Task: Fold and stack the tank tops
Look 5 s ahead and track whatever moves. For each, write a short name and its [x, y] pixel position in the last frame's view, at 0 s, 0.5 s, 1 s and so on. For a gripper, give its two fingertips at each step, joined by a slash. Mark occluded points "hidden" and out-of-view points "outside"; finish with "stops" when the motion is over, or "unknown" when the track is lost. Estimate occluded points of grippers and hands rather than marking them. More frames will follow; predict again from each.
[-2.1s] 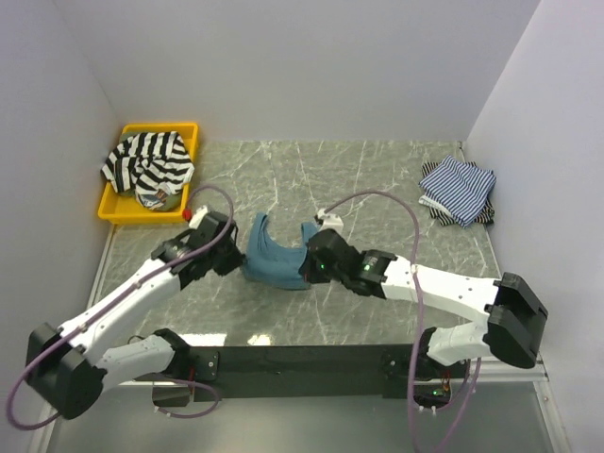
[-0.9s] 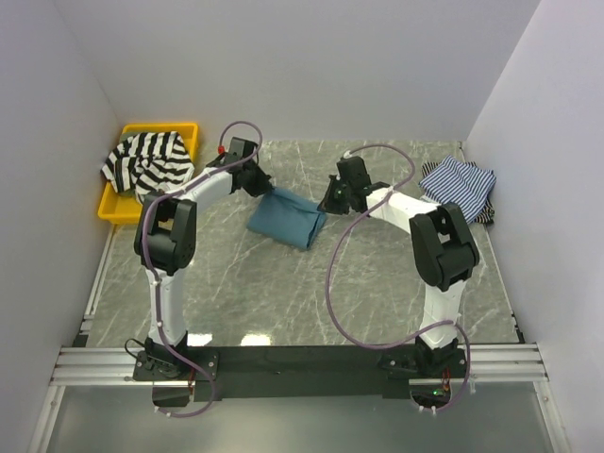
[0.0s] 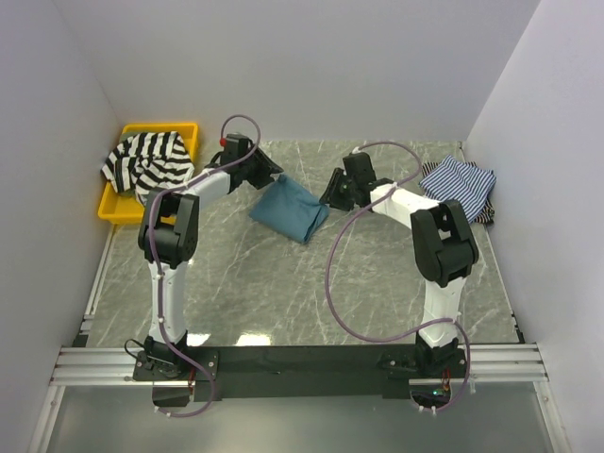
teal tank top: [289, 210] [289, 210] [289, 210] [291, 210] [298, 214] [299, 226] [298, 229] [302, 231] [306, 239] [312, 248] [309, 249]
robot's left gripper: [274, 180]/[282, 171] [265, 160]/[276, 148] [269, 199]/[279, 190] [294, 218]/[304, 211] [290, 222]/[300, 215] [280, 221]/[290, 214] [273, 231]/[283, 225] [271, 236]/[280, 230] [276, 246]/[285, 240] [298, 271]/[308, 265] [273, 227]/[286, 219]
robot's right gripper: [321, 200]/[330, 204] [327, 187]/[339, 193] [323, 201]/[338, 205] [312, 195]/[328, 195] [313, 214]/[323, 215] [313, 250]/[327, 254] [312, 235]/[319, 236] [320, 259]/[321, 259] [327, 260]/[327, 260] [334, 250]/[342, 253] [328, 279]/[338, 281]

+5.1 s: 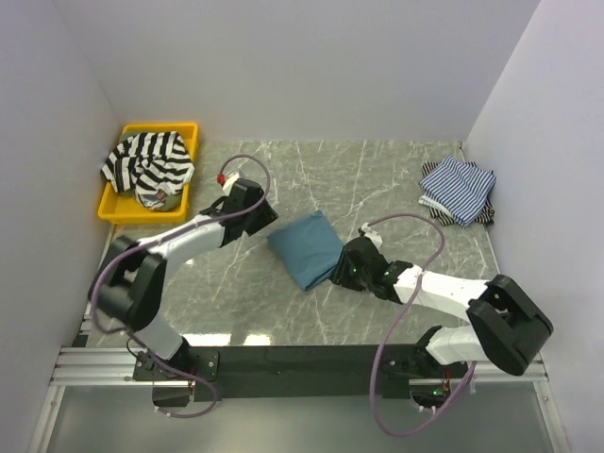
teal tank top: [309, 249] [314, 241] [318, 245] [321, 249] [326, 250] [325, 249] [338, 227] [391, 202] [424, 195] [440, 193] [442, 195]
robot's left gripper: [264, 224]/[277, 216] [268, 244]/[278, 238] [286, 273]/[294, 269] [304, 281]/[306, 280] [317, 284]/[317, 284] [319, 285]/[320, 284] [303, 262]/[313, 260] [273, 249]/[284, 248] [272, 251]/[281, 251] [272, 254]/[281, 253] [262, 242]/[273, 239]
robot's right gripper: [331, 276]/[341, 279] [341, 242]/[350, 247] [352, 233]/[365, 241] [331, 268]/[344, 278] [331, 263]/[341, 275] [338, 266]/[338, 266] [357, 224]/[357, 224] [411, 185]/[411, 185] [448, 173]/[448, 173] [468, 181]/[472, 181] [452, 172]/[470, 177]

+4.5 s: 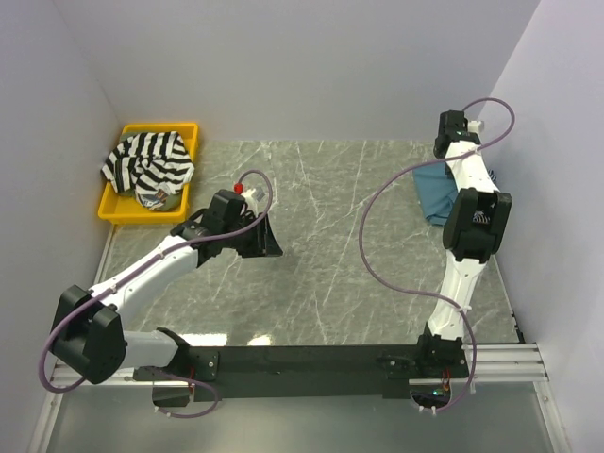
black and white wide-striped tank top: [148, 164] [148, 164] [148, 164] [148, 164] [148, 164] [149, 156] [141, 100] [250, 176] [294, 237] [300, 263] [300, 263]
robot's left gripper: [272, 253]/[281, 252] [260, 237]/[271, 234] [179, 174]/[190, 159] [150, 160]/[158, 145] [151, 160]/[152, 156] [153, 152]/[153, 152] [127, 71]/[127, 71] [232, 113]/[232, 113] [242, 219]/[254, 210] [244, 267]/[253, 262] [251, 275]/[264, 268]
robot's right gripper: [467, 181]/[474, 182] [447, 170]/[465, 176] [325, 207]/[342, 208] [308, 212]/[325, 213] [307, 215]/[324, 216] [307, 216]/[323, 217] [307, 215]/[322, 216] [322, 194]/[340, 196] [335, 242]/[353, 244] [325, 308]/[342, 308] [317, 319]/[335, 320]

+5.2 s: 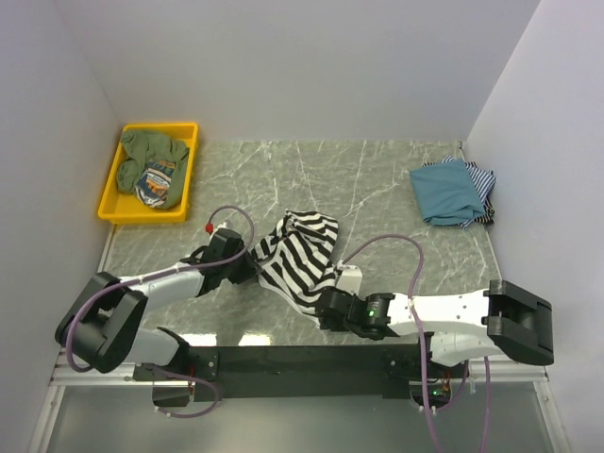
black and white wide-striped tank top: [300, 263] [305, 251] [315, 237] [308, 235] [306, 227] [301, 225] [301, 225] [301, 225] [301, 221] [298, 213] [296, 211]
robot's left gripper: [257, 272]/[262, 269] [252, 221]/[252, 221] [215, 167]/[215, 167] [240, 138]/[240, 138] [249, 141]/[254, 136] [231, 196]/[243, 182] [231, 288]/[240, 280] [235, 292]/[244, 284] [244, 277]/[244, 277] [234, 223]/[234, 223] [234, 217]/[234, 217]
robot's right gripper: [320, 318]/[333, 318] [339, 262]/[339, 262] [386, 184]/[386, 184] [384, 149]/[384, 149] [338, 146]/[351, 149] [366, 194]/[385, 202] [374, 257]/[379, 260] [373, 261]/[376, 263] [364, 256]/[373, 261] [356, 239]/[360, 240] [348, 238]/[361, 243]

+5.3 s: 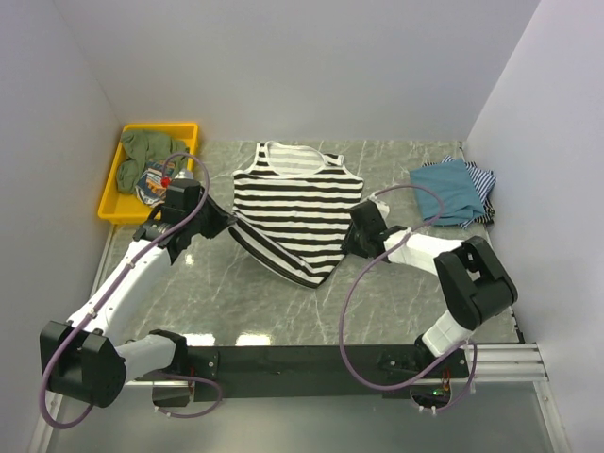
black and white wide-striped tank top: [296, 211] [296, 202] [294, 200] [295, 201] [295, 202] [301, 219] [307, 234] [311, 243] stops
robot's left gripper: [235, 219]/[235, 219] [227, 216]/[227, 216] [224, 218]/[224, 218] [225, 224]/[225, 224] [224, 237]/[224, 237] [245, 273]/[245, 273] [244, 300]/[250, 296] [233, 247]/[243, 239] [241, 174]/[248, 169] [252, 168]/[256, 165] [257, 164]/[261, 162]
robot's right gripper: [344, 245]/[352, 249] [354, 206]/[354, 206] [350, 223]/[363, 224] [349, 245]/[359, 248] [353, 244]/[353, 244] [377, 257]/[377, 257] [383, 283]/[386, 284] [373, 259]/[381, 262] [348, 186]/[357, 189] [333, 166]/[342, 168] [329, 180]/[339, 183]

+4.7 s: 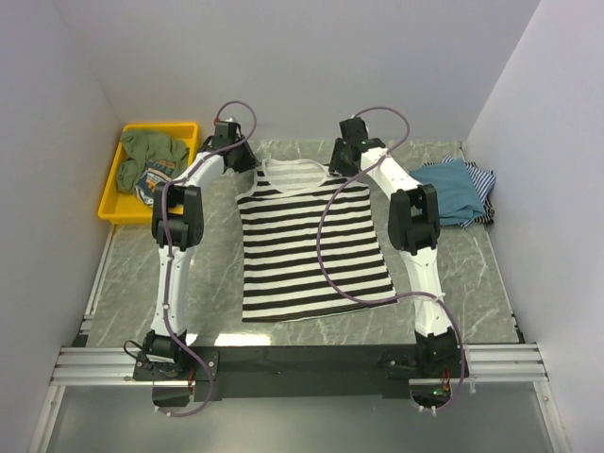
robot's left gripper: [255, 167]/[259, 165] [257, 161]/[260, 159] [258, 158]/[260, 156] [255, 158]/[259, 155] [232, 156]/[240, 148] [213, 173]/[218, 167] [213, 187]/[218, 180] [214, 193]/[219, 187] [225, 210]/[230, 204] [230, 221]/[234, 216] [234, 214]/[238, 209]
robot's right gripper: [331, 173]/[342, 175] [328, 177]/[337, 180] [337, 162]/[342, 165] [327, 178]/[334, 181] [259, 252]/[267, 250] [244, 299]/[252, 295] [243, 313]/[251, 308] [238, 314]/[246, 310] [266, 320]/[266, 320] [261, 318]/[261, 318] [261, 314]/[261, 314]

